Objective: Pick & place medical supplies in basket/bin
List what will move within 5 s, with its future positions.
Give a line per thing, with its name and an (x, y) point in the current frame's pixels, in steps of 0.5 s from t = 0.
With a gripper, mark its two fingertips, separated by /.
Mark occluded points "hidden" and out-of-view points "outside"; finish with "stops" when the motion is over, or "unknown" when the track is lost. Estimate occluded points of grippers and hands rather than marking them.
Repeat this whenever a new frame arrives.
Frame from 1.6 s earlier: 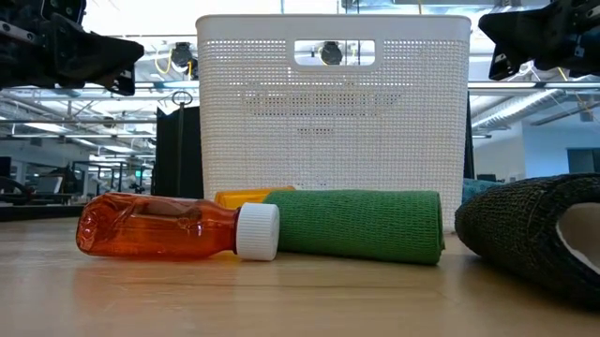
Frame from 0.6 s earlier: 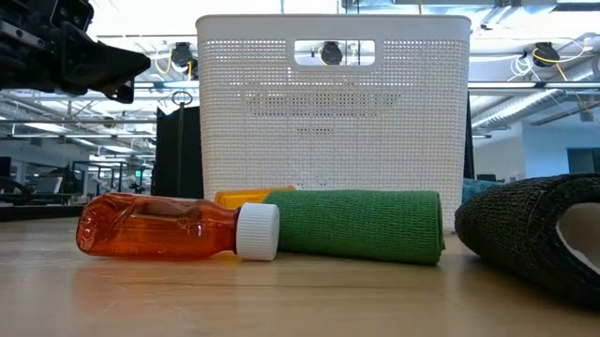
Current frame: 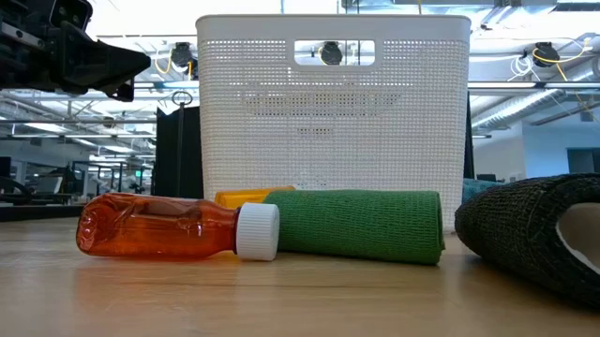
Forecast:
robot's left gripper: (150, 59)/(146, 57) (150, 61)/(146, 59) (154, 67)/(151, 65) (161, 73)/(159, 72) (163, 75)/(161, 74) (163, 76)/(161, 74) (163, 75)/(161, 74) (163, 75)/(161, 74) (163, 75)/(161, 74) (163, 75)/(161, 74) (163, 66)/(161, 65)
robot's right gripper: outside outside outside outside (589, 55)/(443, 59) outside/(472, 236) (559, 323)/(451, 287) outside outside outside outside

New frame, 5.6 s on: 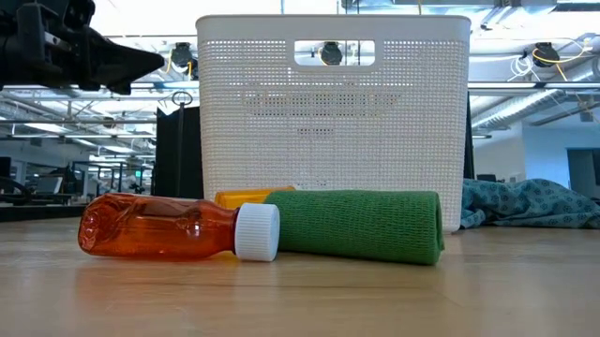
robot's right gripper: outside outside/(307, 4) (311, 114)/(310, 117) (339, 186)/(333, 186) (361, 225)/(354, 225) (356, 226)/(343, 223) (355, 211)/(339, 207) (344, 180)/(329, 175) (336, 134)/(326, 126) (316, 88)/(313, 82) (304, 70)/(303, 69)

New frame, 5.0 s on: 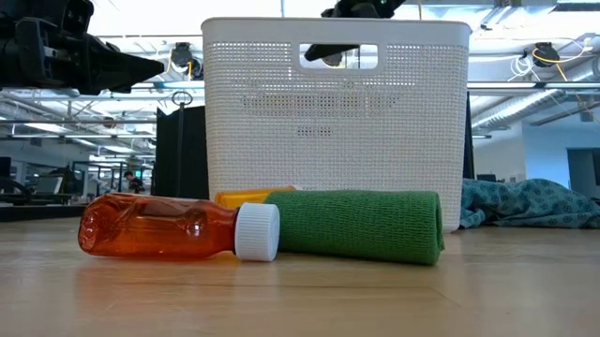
robot's left gripper: (163, 65)/(161, 64) (163, 65)/(161, 64) (163, 65)/(161, 65) (168, 72)/(166, 72) (169, 60)/(168, 60) (169, 61)/(168, 60) (169, 62)/(168, 61) (169, 95)/(169, 94) (168, 17)/(165, 13) (195, 10)/(193, 7) (197, 40)/outside
robot's right gripper: (304, 70)/(303, 69) (299, 38)/(299, 38) outside outside outside outside (483, 5)/(483, 5) outside outside outside outside

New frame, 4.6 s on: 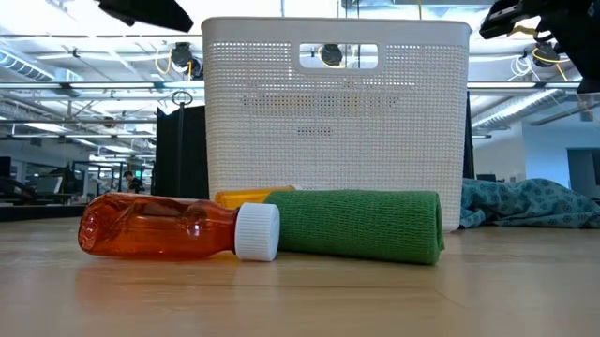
red medicine bottle with white cap: (177, 227) (177, 227) (177, 227) (177, 227) (164, 221) (131, 206) (86, 0) (116, 4) (137, 33) hidden hidden
robot's left gripper: (195, 26)/(192, 22) (193, 42)/outside (180, 102)/(136, 61) (194, 187)/(142, 181) (199, 240)/(152, 260) (157, 218)/(126, 223) outside (132, 7)/outside (148, 2)/outside outside (328, 159)/(332, 156)
robot's right gripper: outside outside outside outside outside outside outside outside outside outside (499, 6)/(499, 6)

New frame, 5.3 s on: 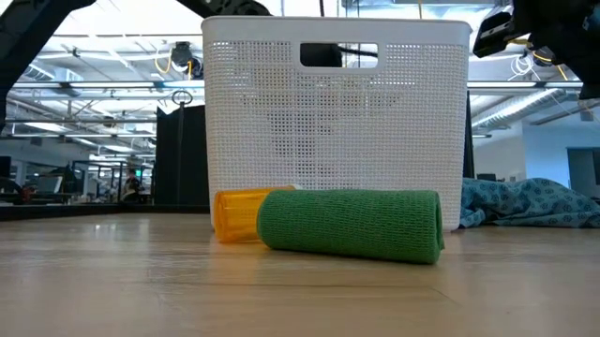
robot's left gripper: (314, 186)/(317, 184) (320, 181)/(324, 177) (265, 56)/(260, 45) (192, 75)/(191, 74) (176, 82)/(176, 81) (177, 84)/(175, 83) (176, 87)/(175, 85) (177, 84)/(177, 84) (178, 69)/(177, 67) stops
robot's right gripper: (499, 5)/(499, 5) (500, 1)/(500, 1) outside (478, 23)/(478, 23) (459, 47)/(459, 47) outside outside outside (288, 56)/(311, 74) (344, 202)/(361, 204) (382, 287)/(389, 283)

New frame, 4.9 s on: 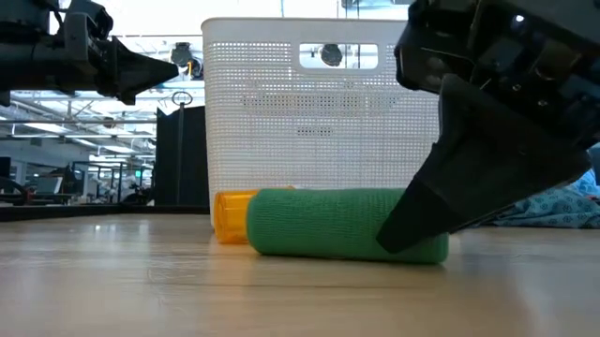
green bandage roll: (348, 225) (334, 202) (324, 74) hidden hidden hidden hidden hidden hidden hidden hidden
robot's right gripper: (377, 281)/(385, 277) (365, 250)/(365, 249) (364, 144)/(360, 150) outside/(362, 10) outside outside (310, 3)/(311, 6) (303, 147)/(303, 148) (311, 156)/(311, 156) (327, 121)/(329, 123) outside

